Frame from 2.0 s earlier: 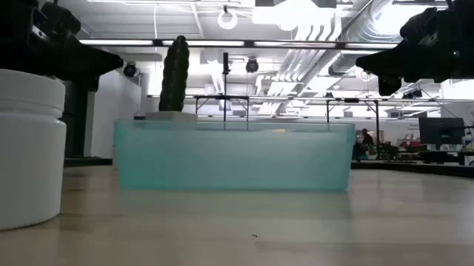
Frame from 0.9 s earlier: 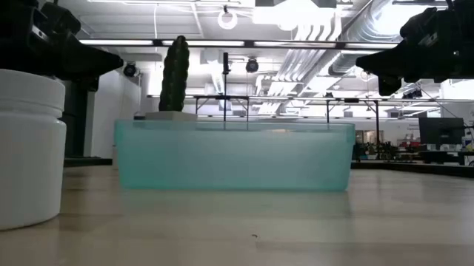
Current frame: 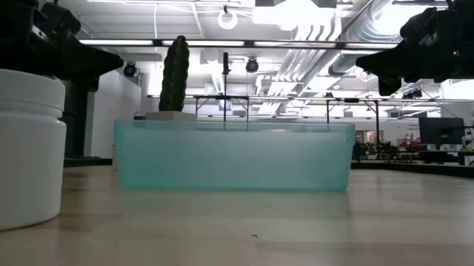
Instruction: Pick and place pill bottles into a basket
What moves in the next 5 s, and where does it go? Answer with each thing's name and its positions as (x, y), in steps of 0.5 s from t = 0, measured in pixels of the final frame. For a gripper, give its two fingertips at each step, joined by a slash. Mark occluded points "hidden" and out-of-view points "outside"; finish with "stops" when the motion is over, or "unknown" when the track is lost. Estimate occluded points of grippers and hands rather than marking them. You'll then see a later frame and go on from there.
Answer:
robot's left gripper: (122, 66)/(118, 61) (122, 66)/(118, 61) (122, 66)/(118, 61) (124, 65)/(121, 58) (125, 63)/(123, 54) (128, 50)/(123, 31) (128, 54)/(122, 29) (128, 55)/(122, 31) stops
robot's right gripper: (356, 63)/(356, 63) (356, 63)/(356, 63) (356, 63)/(356, 63) (357, 60)/(357, 60) (351, 66)/(351, 66) (352, 33)/(350, 50) (337, 40)/(340, 55) (322, 73)/(330, 80) (315, 105)/(330, 108) (323, 129)/(338, 129) (324, 145)/(339, 145)

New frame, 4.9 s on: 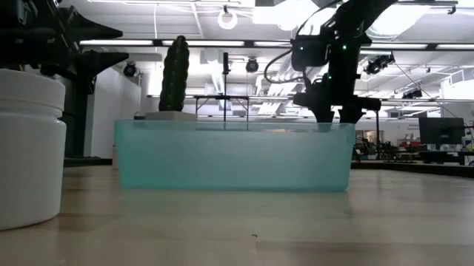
pale yellow pill bottle: hidden hidden hidden hidden hidden hidden hidden (294, 112) (288, 100) (286, 100) (283, 110)
robot's right gripper: (323, 142)/(338, 142) (327, 156)/(342, 154) (329, 162)/(344, 159) (330, 161)/(343, 159) (333, 161)/(340, 159) (333, 162)/(340, 161) (322, 153)/(329, 153) (293, 117)/(299, 119) (278, 96)/(285, 100) (273, 88)/(280, 92) (275, 109)/(282, 112)

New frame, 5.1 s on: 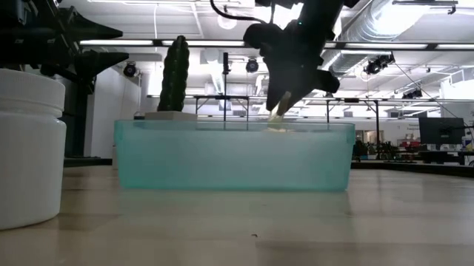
pale yellow pill bottle: (278, 112) (274, 111) (274, 129) hidden hidden hidden hidden hidden hidden hidden hidden
robot's right gripper: (270, 110)/(278, 114) (264, 108)/(271, 112) (264, 128)/(271, 129) (280, 151)/(287, 151) (283, 158)/(292, 159) (278, 149)/(288, 151) (270, 124)/(280, 127) (247, 71)/(253, 76) (310, 30)/(312, 41) outside/(462, 31) outside

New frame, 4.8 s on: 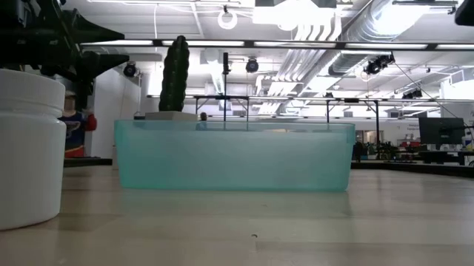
robot's right gripper: outside outside outside outside outside outside outside outside outside outside (423, 90)/(416, 100)

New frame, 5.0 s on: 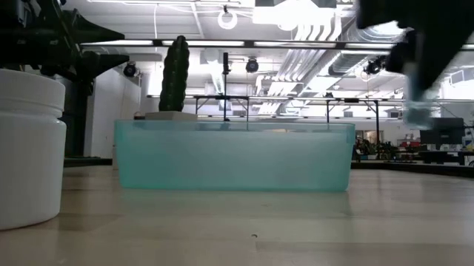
translucent blue pill bottle: (418, 99) (315, 75) (289, 112) hidden hidden hidden hidden hidden hidden hidden hidden
robot's left gripper: (129, 60)/(124, 37) (129, 60)/(124, 37) (129, 60)/(124, 37) (129, 64)/(125, 41) (129, 64)/(125, 41) (129, 64)/(125, 41) (129, 64)/(125, 41) (129, 64)/(125, 41) (129, 64)/(125, 42) (129, 65)/(125, 43) (129, 67)/(127, 46)
robot's right gripper: (423, 90)/(416, 100) (318, 70)/(318, 76) (288, 107)/(288, 111) (302, 135)/(301, 138) (306, 141)/(304, 143) (312, 149)/(308, 152) (287, 120)/(285, 127) (243, 20)/(243, 28) (305, 29)/(305, 36) (337, 56)/(334, 62) (350, 65)/(346, 71)

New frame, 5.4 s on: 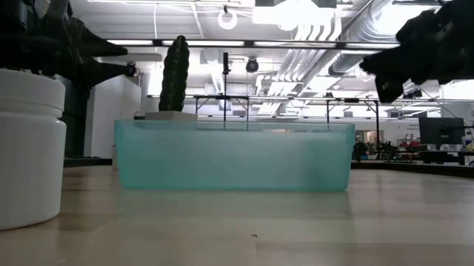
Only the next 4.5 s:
robot's left gripper: (128, 71)/(127, 52) (131, 48)/(129, 30) (140, 14)/outside (97, 22)/outside outside outside outside outside outside outside
robot's right gripper: (363, 61)/(360, 65) (363, 52)/(362, 53) (358, 59)/(358, 61) (357, 64)/(356, 64) stops

